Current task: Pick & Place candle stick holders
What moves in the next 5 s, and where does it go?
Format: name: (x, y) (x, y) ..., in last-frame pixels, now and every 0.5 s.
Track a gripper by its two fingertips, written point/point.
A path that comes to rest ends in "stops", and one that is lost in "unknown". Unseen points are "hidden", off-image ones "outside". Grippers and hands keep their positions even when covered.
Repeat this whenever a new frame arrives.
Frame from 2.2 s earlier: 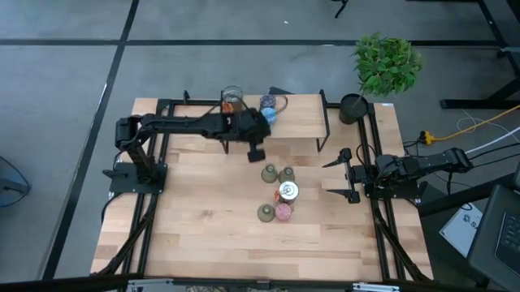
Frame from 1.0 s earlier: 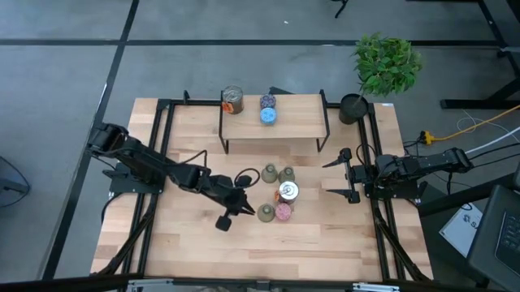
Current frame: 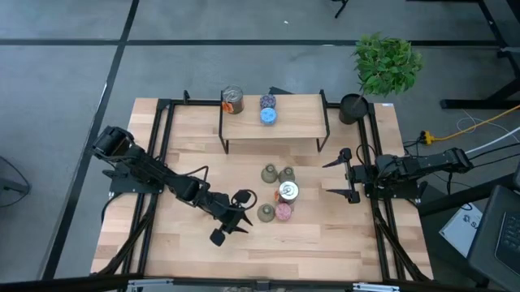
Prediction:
silver metal can: (288, 193) (288, 193) (288, 193) (286, 193) (282, 191) (271, 188) (263, 186) (259, 185) stops
olive green candlestick holder: (269, 174) (269, 174) (269, 174) (269, 174) (269, 173) (266, 172) (261, 170) (258, 169) stops
olive green candlestick holder: (286, 176) (286, 176) (286, 176) (286, 176) (286, 176) (283, 176) (278, 175) (275, 175) stops
robot's left gripper: (252, 226)/(248, 232) (254, 222)/(250, 228) (253, 220)/(250, 226) (241, 207)/(239, 213) (237, 195)/(236, 201) (237, 194)/(236, 200) (238, 194)/(237, 200) (245, 194)/(244, 201) (254, 195)/(253, 201) (257, 188)/(256, 195) (256, 188)/(256, 194)
robot's right gripper: (326, 190)/(322, 167) (324, 195)/(319, 173) (320, 204)/(313, 184) (308, 214)/(303, 194) (299, 216)/(293, 196) (290, 211)/(285, 191) (277, 210)/(270, 190) (277, 212)/(268, 193) (295, 209)/(284, 188) (310, 205)/(299, 184) (318, 202)/(309, 180)

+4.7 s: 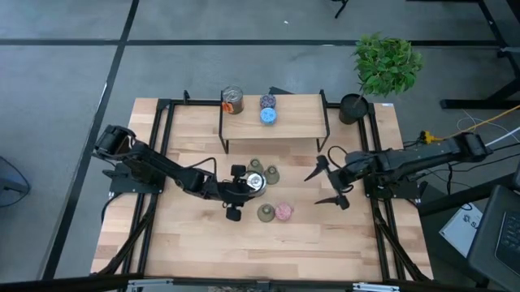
silver metal can: (256, 183) (258, 182) (257, 182) (254, 182) (251, 183) (247, 183) (243, 181) (239, 179) (237, 171) (239, 159) (236, 142)
robot's left gripper: (256, 189)/(255, 196) (257, 187)/(257, 193) (257, 189)/(257, 192) (257, 190)/(257, 191) (250, 191)/(250, 191) (246, 192)/(246, 192) (241, 189)/(241, 189) (241, 186)/(241, 186) (239, 181)/(239, 181) (238, 164)/(238, 164) (237, 147)/(237, 147)
robot's right gripper: (314, 203)/(304, 181) (321, 201)/(312, 178) (323, 196)/(316, 174) (319, 186)/(317, 165) stops

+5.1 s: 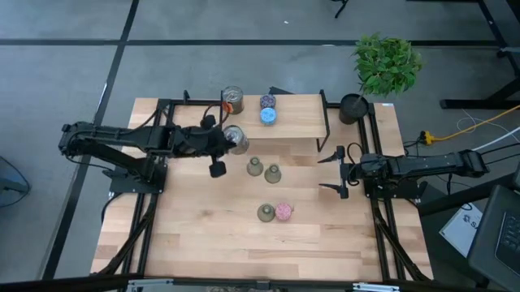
silver metal can: (236, 140) (232, 123) stops
robot's left gripper: (236, 145)/(236, 145) (233, 127)/(233, 127) (233, 122)/(233, 122) (237, 121)/(238, 122) (234, 116)/(237, 123) (228, 163)/(228, 171) (228, 195)/(226, 203) (227, 199)/(224, 207) (228, 195)/(226, 203) stops
robot's right gripper: (319, 184)/(318, 163) (319, 184)/(318, 163) (319, 184)/(318, 163) (319, 184)/(318, 163) (319, 184)/(318, 162) (319, 184)/(318, 163) (323, 189)/(317, 169) (324, 190)/(317, 171) (312, 192)/(308, 170) (294, 204)/(290, 181) (285, 208)/(284, 186)

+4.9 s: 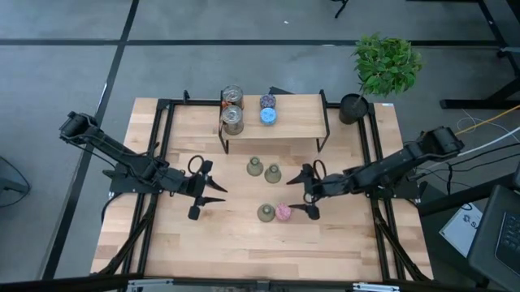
pink patterned candle tin: (283, 212) (283, 212) (283, 212) (283, 212) (283, 212) (283, 212) (285, 210) (287, 207) (281, 182) (275, 152) (273, 138)
robot's right gripper: (288, 205)/(287, 184) (282, 217)/(281, 195) (283, 221)/(281, 200) (284, 220)/(283, 199) (285, 222)/(283, 200) (280, 226)/(278, 205) (281, 225)/(279, 206) (284, 221)/(283, 205) (277, 192)/(280, 176) (271, 151)/(279, 137) (265, 143)/(272, 131)

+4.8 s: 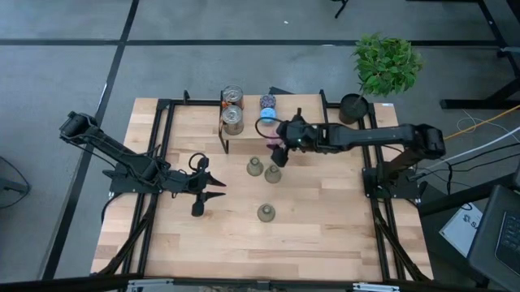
pink patterned candle tin: (275, 141) (270, 134) (270, 128) (271, 125) (271, 126) (271, 127) (271, 127) (271, 127) (268, 127) stops
robot's right gripper: (268, 145)/(276, 132) (263, 139)/(272, 126) (264, 132)/(273, 120) (265, 130)/(275, 118) (264, 130)/(275, 118) (264, 130)/(275, 117) (280, 139)/(287, 126) (285, 131)/(286, 129) (276, 130)/(277, 129) (284, 148)/(285, 147) (284, 184)/(284, 182)

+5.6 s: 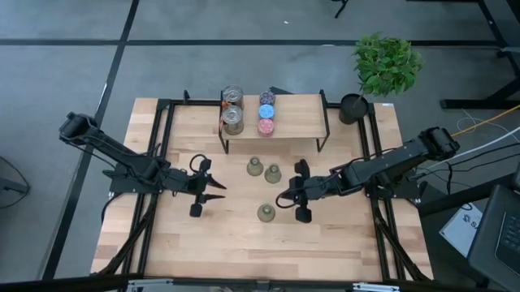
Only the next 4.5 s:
robot's left gripper: (227, 190)/(225, 197) (222, 177)/(220, 183) (216, 168)/(215, 174) stops
robot's right gripper: (282, 196)/(282, 195) (280, 194)/(280, 193) (274, 180)/(275, 179) (272, 178)/(272, 177) (271, 179)/(271, 176) (273, 182)/(273, 175) (269, 176)/(269, 170) (274, 173)/(274, 166) (277, 174)/(277, 171) (278, 182)/(277, 179)

